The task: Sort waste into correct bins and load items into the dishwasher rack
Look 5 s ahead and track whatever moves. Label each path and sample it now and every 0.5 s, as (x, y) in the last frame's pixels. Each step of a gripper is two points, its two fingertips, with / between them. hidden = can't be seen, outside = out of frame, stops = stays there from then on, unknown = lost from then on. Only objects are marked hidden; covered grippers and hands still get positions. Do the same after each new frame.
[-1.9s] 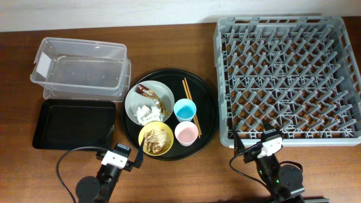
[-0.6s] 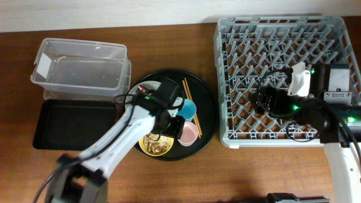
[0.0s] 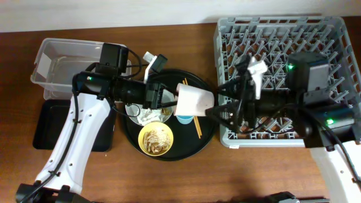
pink cup: (195, 101) (202, 91) (241, 127) (240, 125) stops
blue cup: (185, 112) (185, 112) (185, 112) (186, 98) (186, 90) (244, 110) (276, 125) (272, 126) stops
yellow bowl: (156, 139) (156, 139) (156, 139) (156, 139) (156, 139) (156, 139) (156, 139) (148, 126) (126, 116) (98, 114) (126, 105)
food scraps: (156, 140) (156, 140) (156, 140) (156, 140) (156, 140) (156, 140) (156, 140) (148, 128) (123, 124) (91, 132) (87, 129)
robot's left gripper: (186, 97)/(186, 97) (186, 97)/(188, 99) (169, 98)/(182, 101) (176, 108)/(176, 108) (185, 87)/(185, 87) (170, 94)/(179, 96) (162, 102)/(176, 105) (173, 140)/(173, 140) (100, 102)/(100, 102) (93, 101)/(93, 101) (147, 96)/(147, 96)
robot's right gripper: (207, 112)/(216, 90) (205, 105)/(211, 94) (228, 126)/(255, 128) (240, 101)/(267, 103) (183, 108)/(194, 90) (272, 110)/(287, 116) (263, 107)/(287, 119) (264, 98)/(290, 107) (264, 99)/(290, 108) (264, 101)/(289, 110) (263, 102)/(289, 112)

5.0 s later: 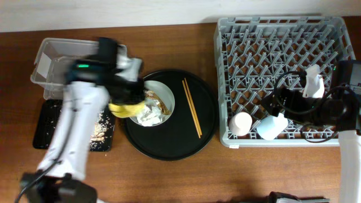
yellow bowl: (126, 105) (177, 135) (177, 135) (177, 135) (177, 135) (177, 135) (177, 135) (177, 135) (177, 135) (183, 133) (189, 131)
crumpled white napkin: (148, 115) (148, 115) (145, 113) (119, 91) (103, 78) (103, 77) hidden (103, 77) stops
gold and brown wrapper: (152, 98) (152, 98) (154, 99) (154, 102) (132, 88) (97, 64) hidden (92, 63) stops
robot's left gripper: (147, 96)/(147, 96) (162, 115)/(180, 118) (144, 105)/(144, 105) (107, 69)/(128, 65) (148, 72)/(148, 72) (123, 57)/(154, 61) (69, 65)/(122, 73) (89, 114)/(126, 123) (107, 125)/(137, 134) stops
robot's right gripper: (263, 102)/(289, 112) (264, 102)/(289, 112) (264, 103)/(289, 112) (263, 104)/(289, 113) (264, 105)/(291, 115) (265, 104)/(291, 114) (265, 104)/(291, 114) (265, 104)/(291, 114) (265, 104)/(291, 114) (188, 137)/(213, 131) (206, 128)/(206, 128)

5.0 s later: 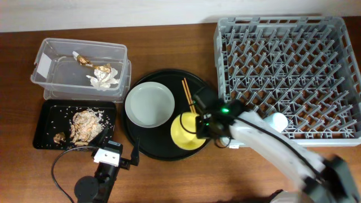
yellow bowl: (189, 131) (248, 99) (280, 87) (274, 97) (274, 97) (269, 99) (266, 100) (266, 100) (266, 100) (266, 100) hidden
grey plate: (149, 104) (149, 104) (149, 104) (151, 111) (155, 127) (255, 47) (263, 50) stops
wooden chopstick: (191, 109) (191, 109) (191, 109) (190, 108) (188, 105) (186, 103) (186, 103) (187, 102) (186, 103) (183, 97) (221, 89)
wooden chopstick: (193, 107) (193, 107) (193, 107) (192, 105) (190, 102) (187, 99) (187, 99) (187, 99) (190, 98) stops
robot's right gripper: (206, 128)/(206, 128) (304, 79)/(304, 79) (257, 98)/(274, 92) (166, 122)/(180, 121) (181, 124)/(181, 124) (303, 52)/(303, 52) (192, 95)/(205, 88) (192, 117)/(195, 115) (192, 108)/(197, 105) (192, 116)/(192, 115) (224, 88)/(234, 87)

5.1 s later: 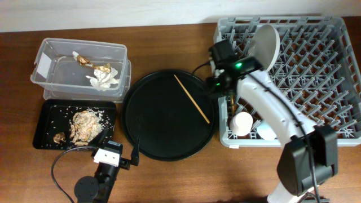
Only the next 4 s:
wooden chopstick: (192, 99) (205, 73) (223, 77) (231, 86) stops
robot's right gripper: (211, 91)/(222, 88) (200, 108)/(200, 107) (228, 82)/(239, 81) (234, 131)/(269, 110) (247, 133)/(277, 126) (244, 126)/(273, 120) stops

